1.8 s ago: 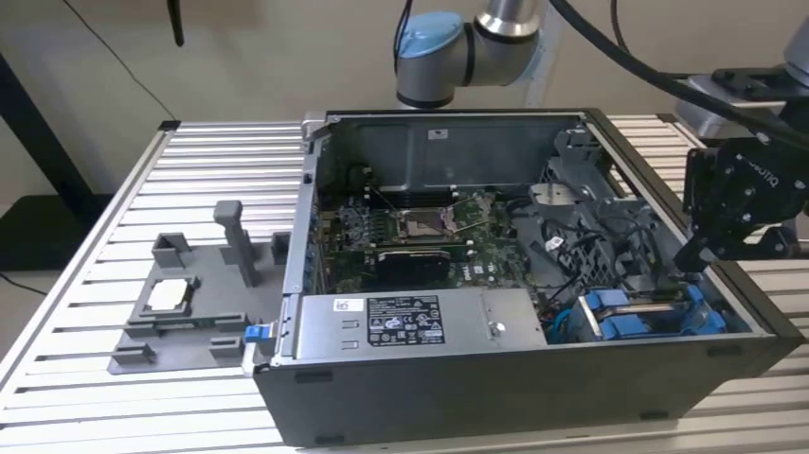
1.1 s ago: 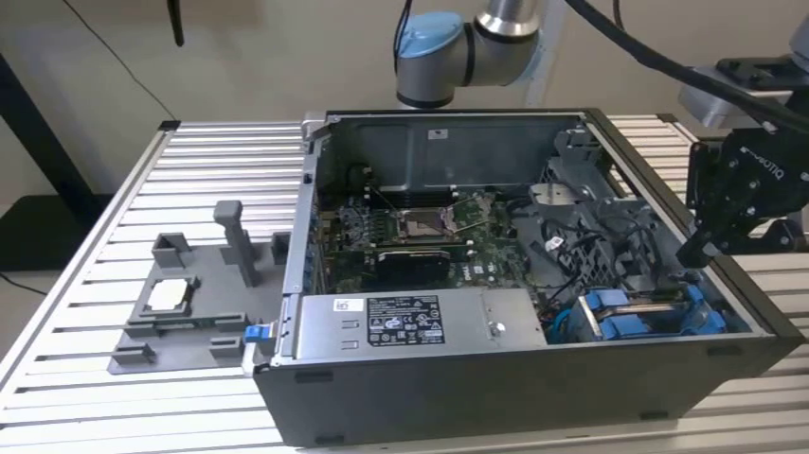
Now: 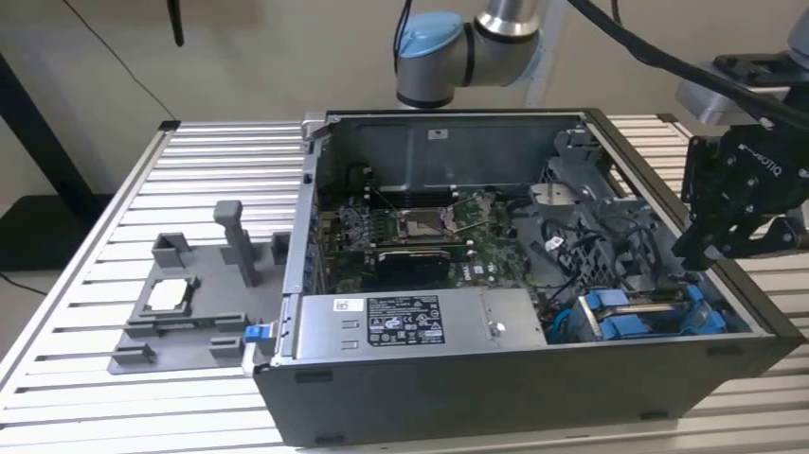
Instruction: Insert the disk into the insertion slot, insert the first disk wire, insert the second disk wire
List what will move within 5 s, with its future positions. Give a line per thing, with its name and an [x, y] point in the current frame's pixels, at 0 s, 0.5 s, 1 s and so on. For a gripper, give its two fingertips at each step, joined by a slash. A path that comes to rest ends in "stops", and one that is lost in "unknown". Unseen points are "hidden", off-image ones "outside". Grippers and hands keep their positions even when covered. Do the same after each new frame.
gripper: [683, 256]/[689, 264] [672, 248]/[680, 260] [659, 240]/[667, 252] [644, 234]/[651, 246] [632, 231]/[638, 243] [621, 232]/[628, 243] [612, 233]/[619, 245] [607, 237]/[613, 248] stops

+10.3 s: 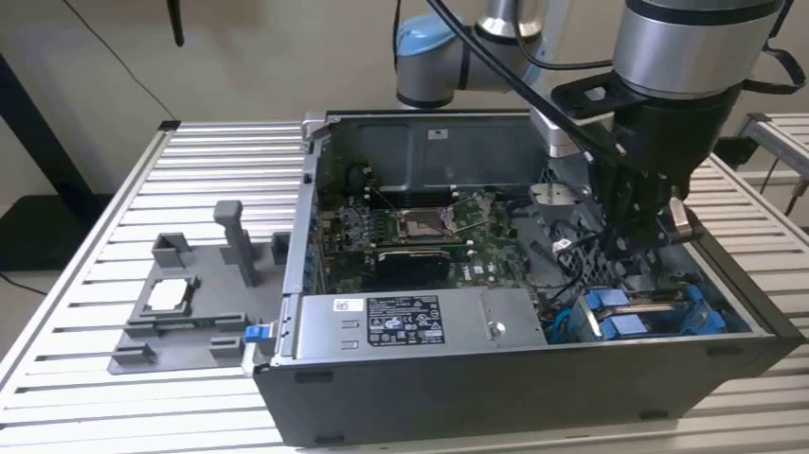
black disk cable with white tag: [579, 253] [584, 253] [588, 253] [592, 254] stops
gripper: [610, 250]/[613, 254] [617, 256]/[621, 261] [624, 263]/[628, 268] [630, 268]/[633, 273] [635, 271]/[639, 275] [637, 271]/[640, 275] [638, 271]/[641, 275] [638, 271]/[641, 276] [638, 272]/[641, 276] stops

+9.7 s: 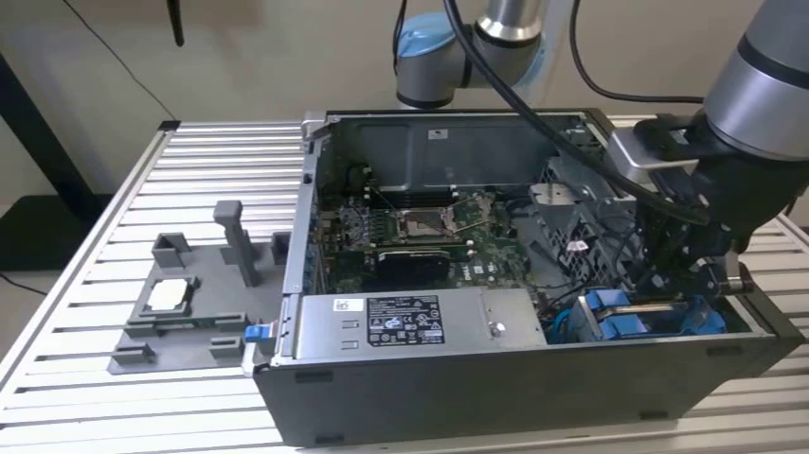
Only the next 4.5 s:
gripper: [640, 282]/[643, 287] [639, 281]/[642, 285] [639, 283]/[641, 287] [638, 285]/[640, 290] [638, 286]/[640, 291] [636, 282]/[642, 294] [640, 277]/[646, 289] [645, 268]/[652, 280] [651, 259]/[658, 272] [655, 254]/[662, 267]

